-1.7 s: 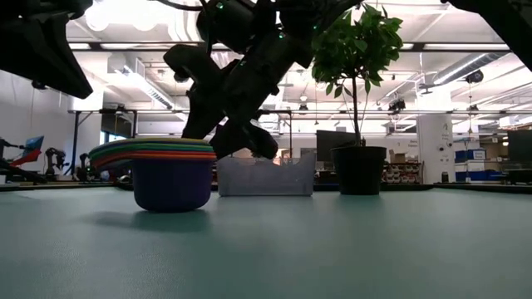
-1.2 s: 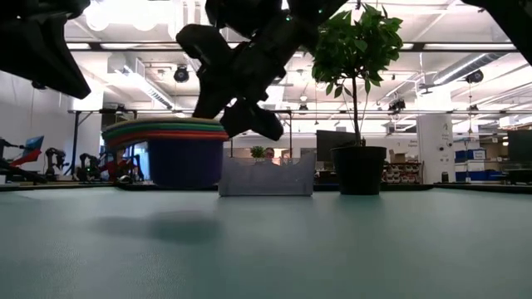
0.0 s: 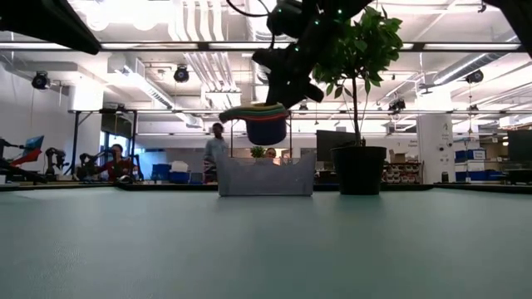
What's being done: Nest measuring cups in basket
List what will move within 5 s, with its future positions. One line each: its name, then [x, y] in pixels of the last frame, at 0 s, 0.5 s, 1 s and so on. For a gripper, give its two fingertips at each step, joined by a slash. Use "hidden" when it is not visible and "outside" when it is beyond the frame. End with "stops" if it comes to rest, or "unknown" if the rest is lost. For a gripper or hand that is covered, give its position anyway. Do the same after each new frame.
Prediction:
stack of colorful measuring cups: [263, 122] [268, 139] [269, 155] [270, 162] [271, 165] [271, 167] [271, 168] [272, 168] [277, 171] [278, 172] [282, 173]
robot's right gripper: [269, 113]/[276, 116] [274, 129]/[280, 131] [276, 145]/[282, 147] [276, 152]/[282, 153] [277, 156]/[283, 157] [278, 157]/[284, 159] [278, 158]/[285, 159] [277, 158]/[285, 159] [273, 153]/[285, 156] [278, 157]/[289, 159] [282, 154]/[293, 156]

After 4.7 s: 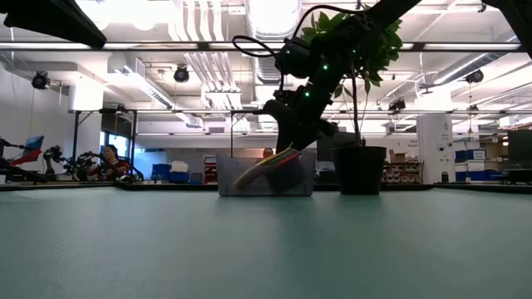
robot's left gripper: [104, 45]/[104, 45] [104, 44]/[104, 44] [104, 44]/[104, 44] [121, 43]/[121, 43] [177, 57]/[177, 57] [256, 62]/[256, 62] [269, 138]/[269, 138] [265, 162]/[265, 162] [259, 160]/[259, 160] [257, 166]/[257, 166] [256, 167]/[256, 167]
robot's right gripper: [281, 156]/[292, 157] [292, 158]/[302, 158] [291, 142]/[299, 142] [278, 122]/[279, 122] [305, 67]/[305, 67] [334, 46]/[334, 46] [346, 47]/[346, 47] [346, 53]/[346, 53] stops

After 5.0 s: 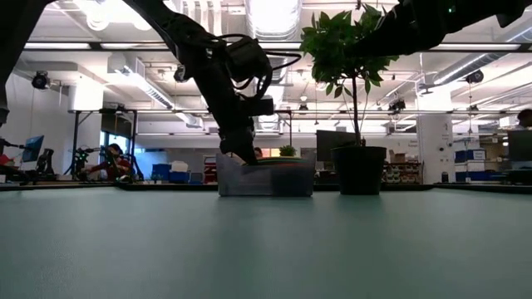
robot's left gripper: [256, 167]/[256, 167] [255, 154]/[255, 154] [238, 98]/[238, 98] [227, 91]/[227, 91] [192, 84]/[192, 84] [161, 68]/[161, 68] [137, 45]/[137, 45] stops
robot's right gripper: [347, 56]/[347, 56] [347, 56]/[347, 56] [351, 57]/[351, 57] [351, 56]/[351, 56] [386, 44]/[386, 44] [421, 55]/[421, 55] [429, 49]/[429, 49] [424, 67]/[424, 67] [423, 80]/[423, 80] stops

